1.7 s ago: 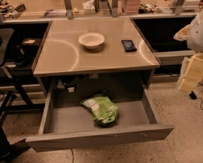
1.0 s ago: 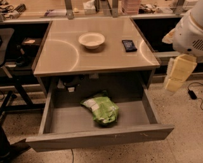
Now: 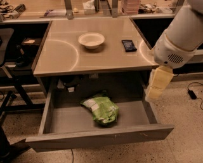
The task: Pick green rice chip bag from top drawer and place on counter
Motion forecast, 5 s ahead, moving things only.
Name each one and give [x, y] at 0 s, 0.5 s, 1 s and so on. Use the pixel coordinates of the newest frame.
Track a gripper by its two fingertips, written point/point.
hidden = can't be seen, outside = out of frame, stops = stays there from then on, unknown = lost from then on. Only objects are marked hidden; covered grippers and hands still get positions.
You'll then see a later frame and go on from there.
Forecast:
robot gripper with yellow fingers: [150, 101]/[148, 91] [132, 109]/[131, 98] [127, 113]/[127, 102] [124, 117]/[125, 107] [112, 124]/[115, 114] [109, 124]/[111, 113] [105, 121]/[109, 111] [102, 116]/[107, 107] [99, 116]/[105, 107] [97, 119]/[103, 109] [95, 121]/[102, 111]

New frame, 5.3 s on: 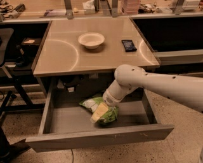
green rice chip bag: [101, 108] [98, 110] [97, 110] [96, 110] [96, 109] [95, 107] [94, 104] [90, 95] [82, 85] [72, 75] [64, 67]
robot gripper with yellow fingers: [92, 122]/[100, 111] [92, 120]/[98, 111] [93, 119]/[98, 111] [94, 117]/[96, 114] [94, 116]/[96, 113] [93, 115]/[95, 112] [93, 112]/[95, 109] [89, 105]/[92, 101] [81, 95]/[84, 92] [72, 85]/[74, 81] [63, 75]/[66, 72]

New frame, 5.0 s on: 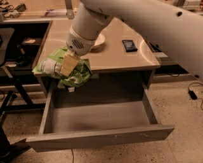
green rice chip bag: [64, 67] [62, 62] [63, 56] [61, 59] [58, 57] [59, 54] [60, 52] [61, 52] [60, 52] stops
robot gripper with yellow fingers: [63, 75]/[66, 72] [61, 68]/[64, 65] [61, 61]/[64, 59] [59, 64]/[62, 61] [56, 61]/[60, 59] [57, 58]/[60, 56] [58, 54]/[61, 53] [58, 55]/[61, 53] [58, 55]/[61, 53] [58, 55]/[61, 53] [56, 56]/[63, 53]

